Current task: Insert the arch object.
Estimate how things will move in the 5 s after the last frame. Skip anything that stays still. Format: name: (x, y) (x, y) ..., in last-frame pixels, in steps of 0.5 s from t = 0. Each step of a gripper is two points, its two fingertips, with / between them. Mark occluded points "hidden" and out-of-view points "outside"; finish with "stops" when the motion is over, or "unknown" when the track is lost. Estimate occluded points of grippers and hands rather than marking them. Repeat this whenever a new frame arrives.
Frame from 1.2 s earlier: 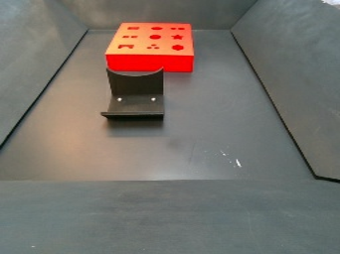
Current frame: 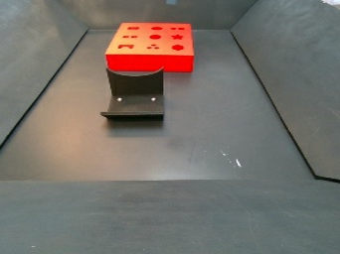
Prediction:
blue arch peg: (171, 1) (162, 3) (152, 6) (142, 10) (133, 14) (128, 16) (124, 19) (122, 22) (124, 25) (125, 29) (125, 35)
robot gripper: outside outside outside outside (132, 13)/(132, 11) (128, 14)/(129, 12) (123, 17)/(124, 14) (121, 20)/(122, 17) (122, 22)/(123, 19) (123, 26)/(124, 24) (123, 32)/(124, 29)

